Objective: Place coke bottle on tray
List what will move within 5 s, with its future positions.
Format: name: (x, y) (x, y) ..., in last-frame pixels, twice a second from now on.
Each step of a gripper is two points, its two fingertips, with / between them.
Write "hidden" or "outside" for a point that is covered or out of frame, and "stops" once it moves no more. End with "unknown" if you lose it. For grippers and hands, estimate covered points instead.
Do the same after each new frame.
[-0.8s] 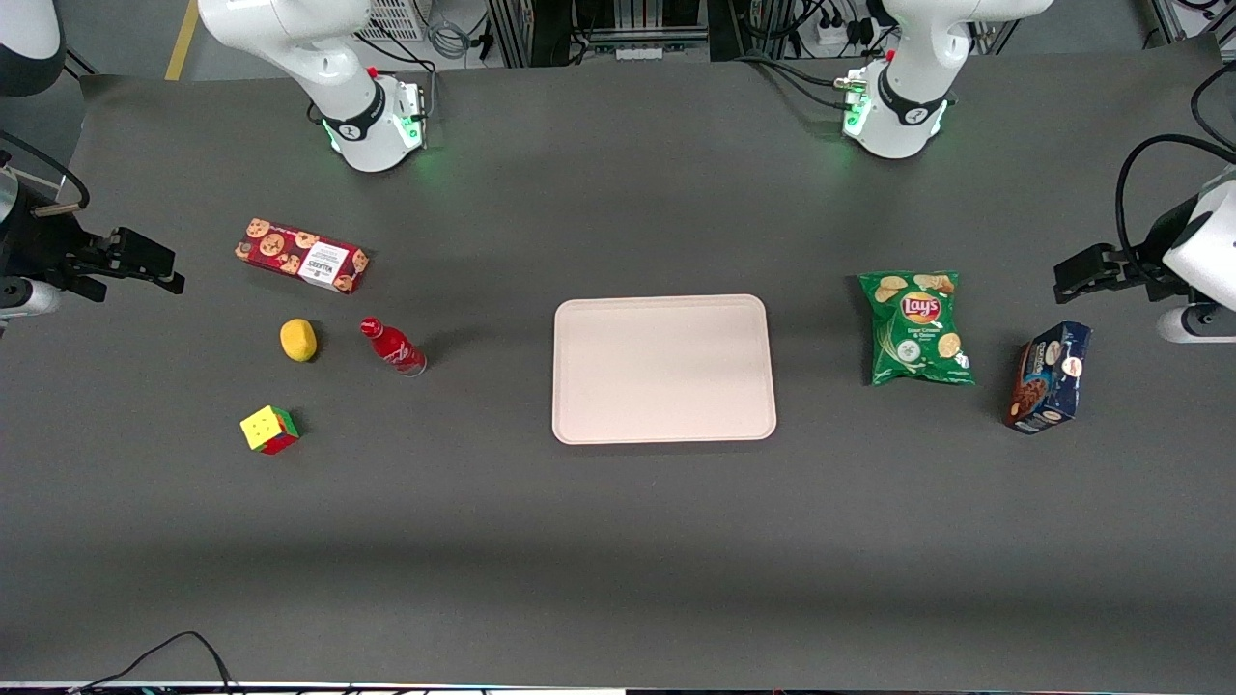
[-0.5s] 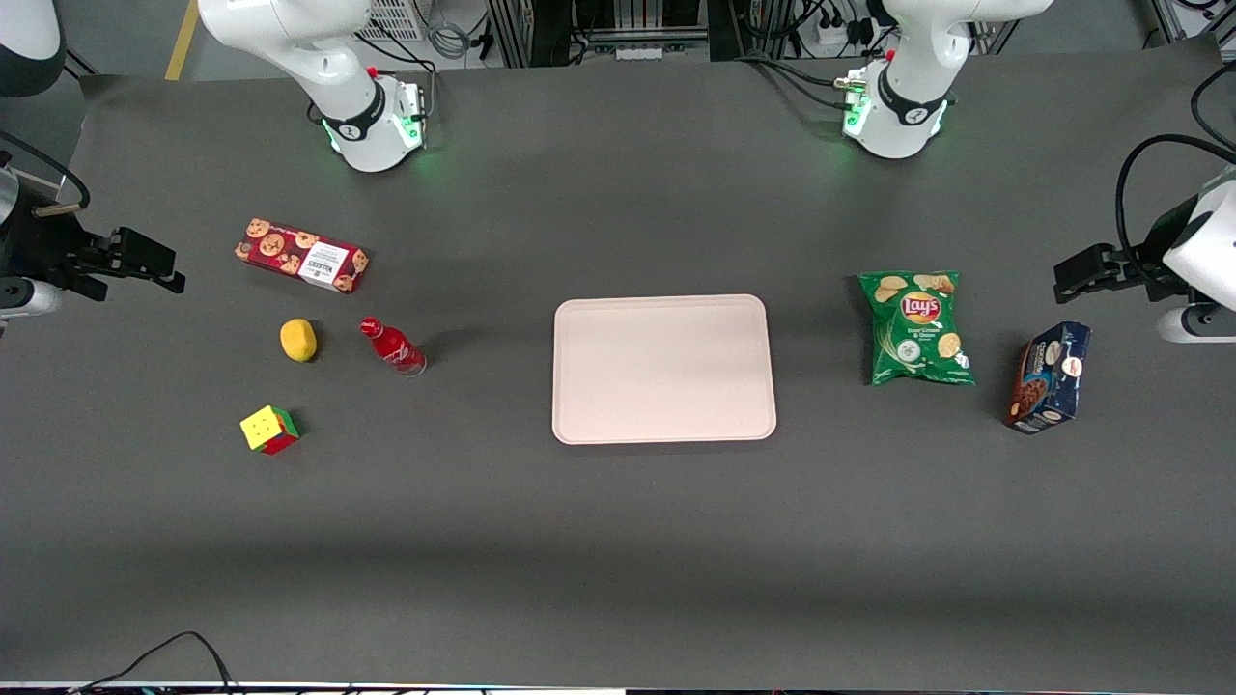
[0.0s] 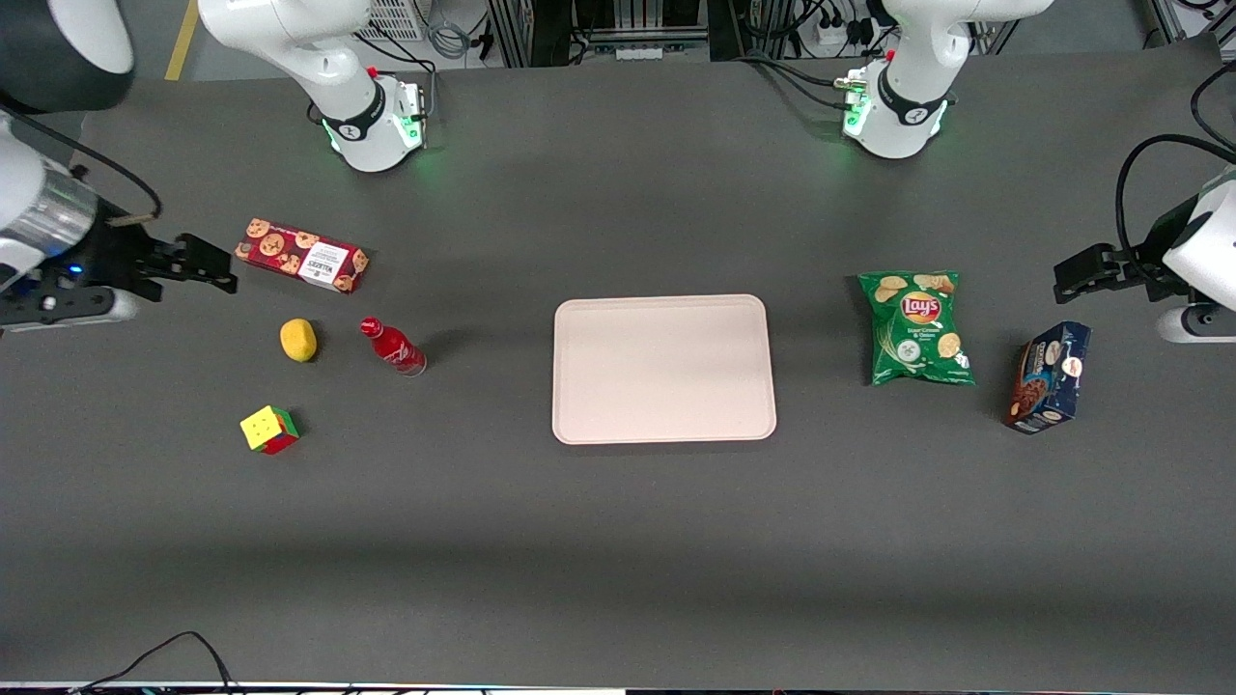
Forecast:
red coke bottle: (394, 347) (394, 347) (394, 347) (394, 347) (394, 347) (394, 347) (381, 339) (379, 323) (411, 313) (494, 337) (574, 362)
gripper: (165, 296)/(233, 288) (282, 307)/(343, 299) (323, 314)/(379, 306) (346, 332)/(399, 324) (353, 334)/(397, 327) (368, 334)/(386, 331) (360, 328)/(379, 326) (333, 301)/(354, 298) (383, 276)/(405, 274) (489, 291)/(512, 292) (560, 342)/(580, 344)

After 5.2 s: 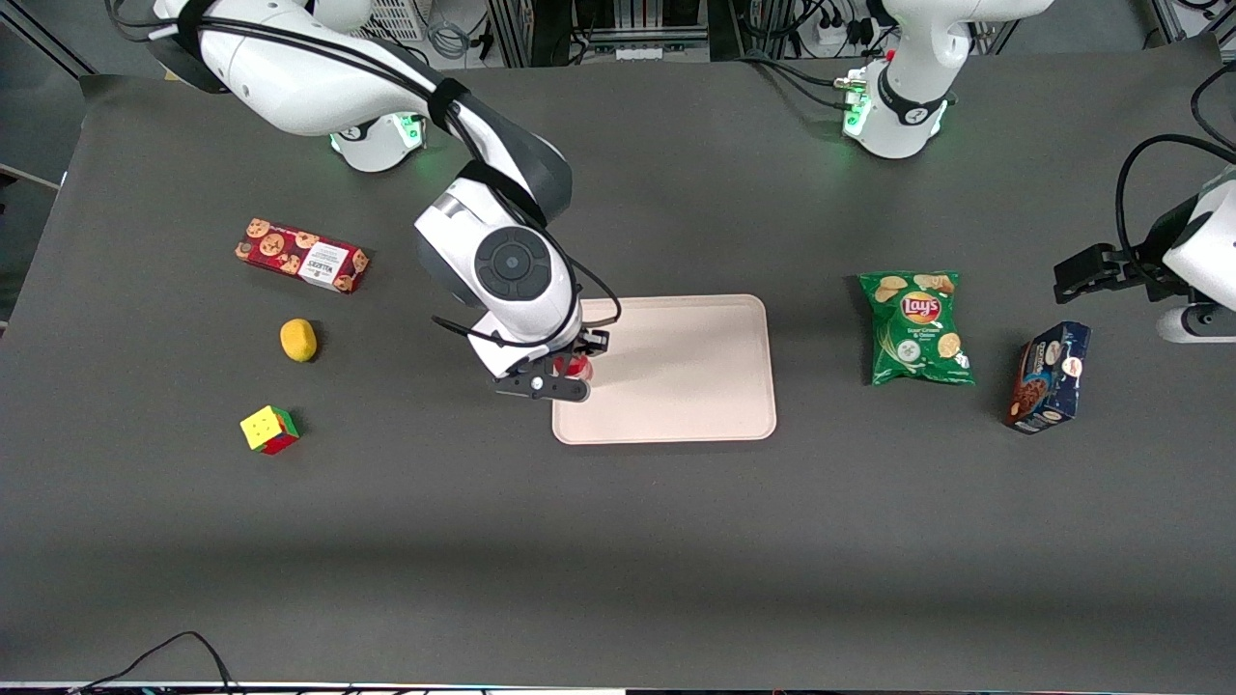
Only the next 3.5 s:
gripper: (560, 350)/(579, 353) (566, 356)/(585, 359) (571, 360)/(590, 362) (571, 364)/(595, 368) (552, 362)/(609, 370) (491, 374)/(552, 379) (333, 364)/(400, 360) (168, 318)/(237, 312)

